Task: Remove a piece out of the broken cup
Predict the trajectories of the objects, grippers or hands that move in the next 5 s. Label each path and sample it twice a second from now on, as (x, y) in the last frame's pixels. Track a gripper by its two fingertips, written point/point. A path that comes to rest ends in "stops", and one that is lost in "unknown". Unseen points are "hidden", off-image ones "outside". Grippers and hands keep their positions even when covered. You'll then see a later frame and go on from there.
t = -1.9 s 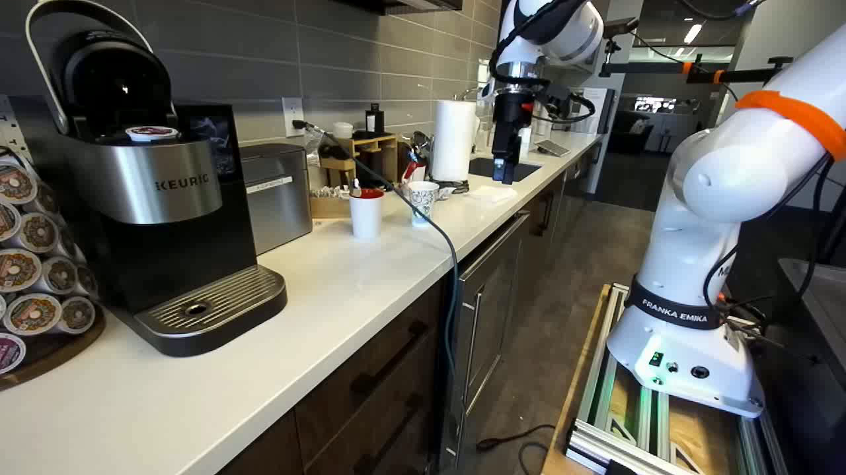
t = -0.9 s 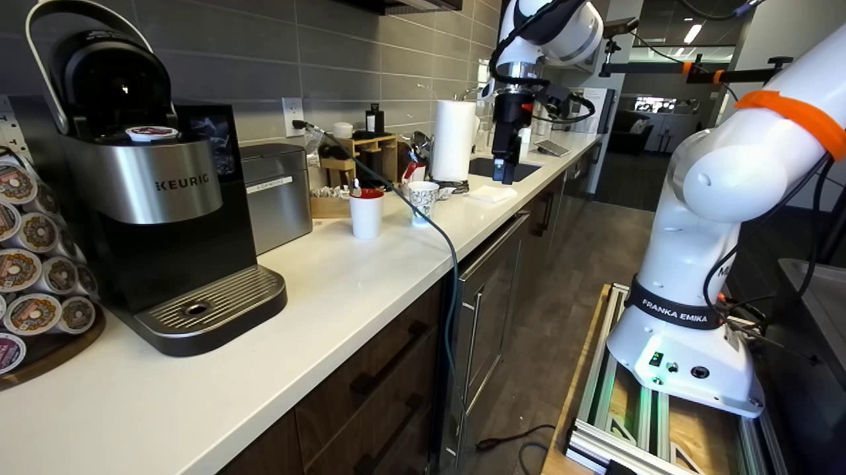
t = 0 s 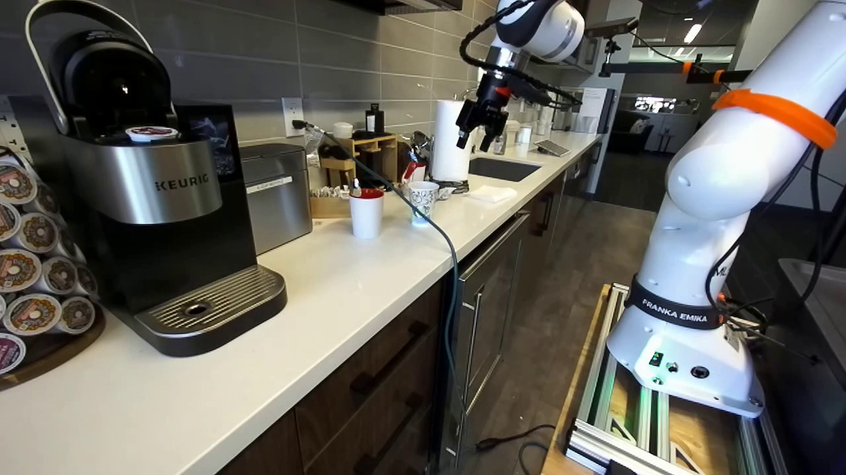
gripper: (482, 152)/(461, 150) (465, 143)/(437, 141) (466, 148)/(437, 146) (461, 149)/(433, 146) (448, 156)/(422, 154) (445, 157)/(419, 156) (447, 157)/(422, 156) (440, 161)/(418, 161) (433, 164)/(424, 164) (429, 168)/(422, 168) (426, 167)/(424, 167)

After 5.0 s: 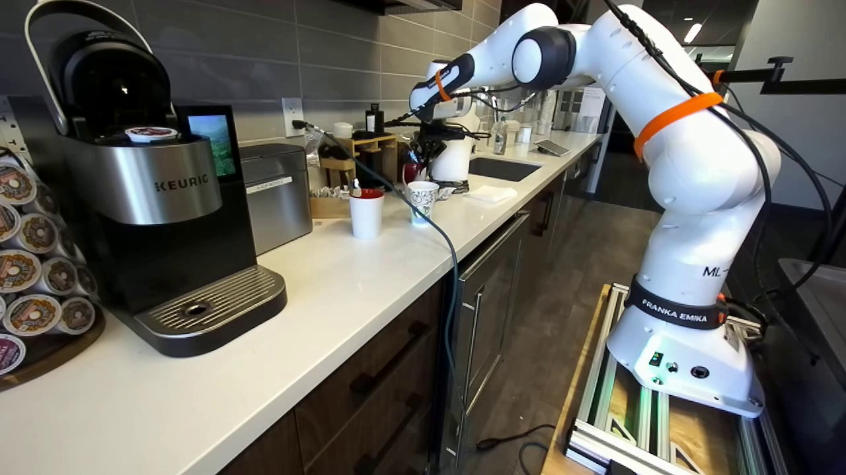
gripper: (426, 167)/(424, 167) (428, 166)/(426, 167) (431, 170)/(426, 172) (438, 163)/(424, 168) (445, 152)/(425, 153) (450, 157)/(427, 154) (451, 160)/(428, 156) (439, 168)/(420, 162) (445, 181)/(428, 174) (437, 185)/(419, 181) (436, 190)/(418, 188)

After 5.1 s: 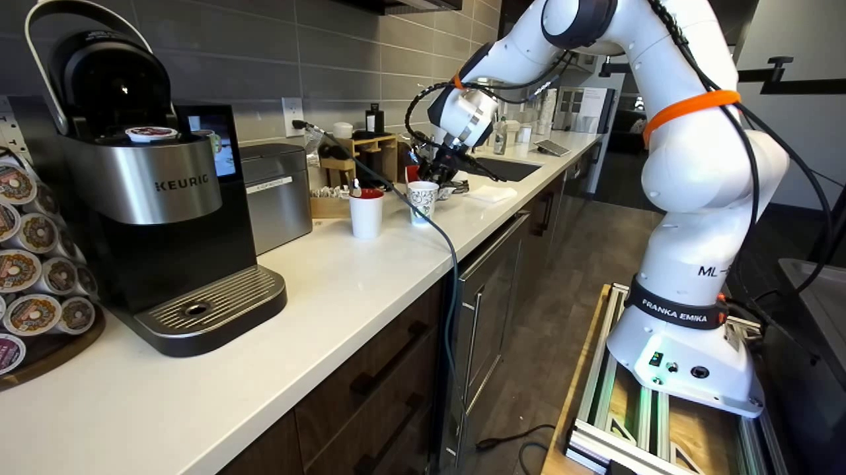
white and red cup shard: (412, 162) (411, 164) (410, 166) (410, 168) (413, 167) (421, 165) (433, 174) (442, 190) (447, 198) (451, 203) (453, 206)
gripper: (433, 190)/(418, 188) (424, 187)/(417, 186) (422, 186)/(415, 185) (421, 181)/(415, 180) (415, 173)/(410, 170) (426, 169)/(422, 166) (442, 177)/(437, 174) (452, 189)/(447, 189) (467, 191)/(463, 194) (468, 194)/(465, 198) (461, 193)/(456, 199)

